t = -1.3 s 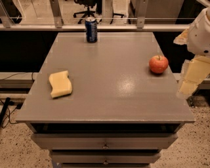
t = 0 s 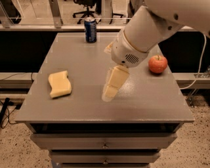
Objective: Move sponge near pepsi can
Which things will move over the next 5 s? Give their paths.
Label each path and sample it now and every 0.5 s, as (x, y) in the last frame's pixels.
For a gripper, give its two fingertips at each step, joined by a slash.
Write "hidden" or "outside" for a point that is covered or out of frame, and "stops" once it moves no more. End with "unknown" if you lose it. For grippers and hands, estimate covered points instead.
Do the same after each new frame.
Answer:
yellow sponge: (60, 84) (60, 84) (60, 84) (60, 84) (60, 84) (60, 84) (60, 84) (60, 84) (62, 84) (69, 79) (84, 69)
robot gripper: (106, 99)/(105, 51) (101, 97)/(104, 50) (85, 93)/(95, 53) (64, 88)/(81, 56) (43, 82)/(68, 60) (38, 86)/(69, 65) (33, 90)/(71, 71) (46, 84)/(70, 74) (55, 81)/(70, 76) (65, 77)/(74, 73) (80, 65)/(88, 61)

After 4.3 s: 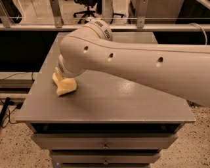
yellow sponge: (64, 83) (79, 73) (94, 63) (96, 60) (100, 51) (102, 39) (102, 36) (102, 37) (103, 39) (105, 41) (105, 42)
robot gripper: (60, 81)/(69, 77) (75, 69)/(84, 65) (90, 56)/(98, 52) (92, 53)/(99, 50) (96, 46)/(104, 42) (99, 34)/(106, 31) (99, 31)/(106, 28) (99, 32)/(106, 30) (101, 34)/(107, 32) (100, 36)/(109, 33) (96, 38)/(112, 32)

